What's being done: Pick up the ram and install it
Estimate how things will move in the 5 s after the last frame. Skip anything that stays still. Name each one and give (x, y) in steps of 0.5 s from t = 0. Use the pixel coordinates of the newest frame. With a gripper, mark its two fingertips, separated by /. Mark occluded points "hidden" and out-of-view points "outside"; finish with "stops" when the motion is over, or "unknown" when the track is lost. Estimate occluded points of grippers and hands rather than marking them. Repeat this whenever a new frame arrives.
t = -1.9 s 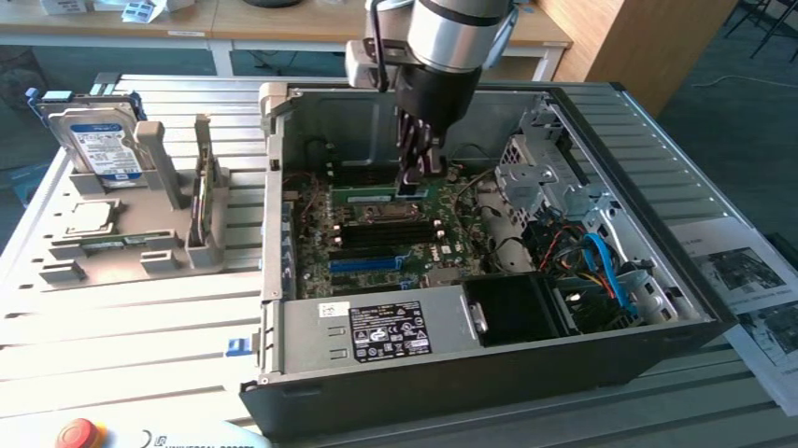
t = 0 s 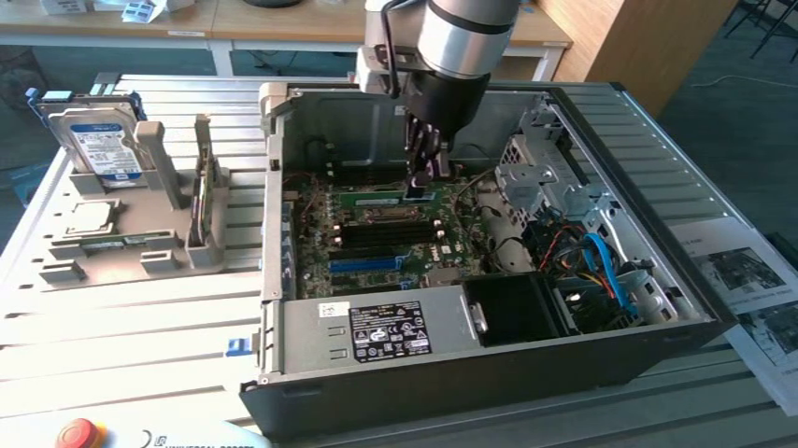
green RAM stick: (388, 198) (392, 198) (394, 198) (394, 198) (394, 201) (394, 203) (394, 205) (394, 208) (393, 212) stops
gripper: (411, 195)/(411, 196) (416, 195)/(416, 196) (416, 195)/(417, 196) (416, 195)/(416, 196) (416, 197)/(416, 198) (416, 199)/(416, 201) (416, 202)/(416, 203) (415, 205)/(416, 206) (415, 208)/(415, 209) stops

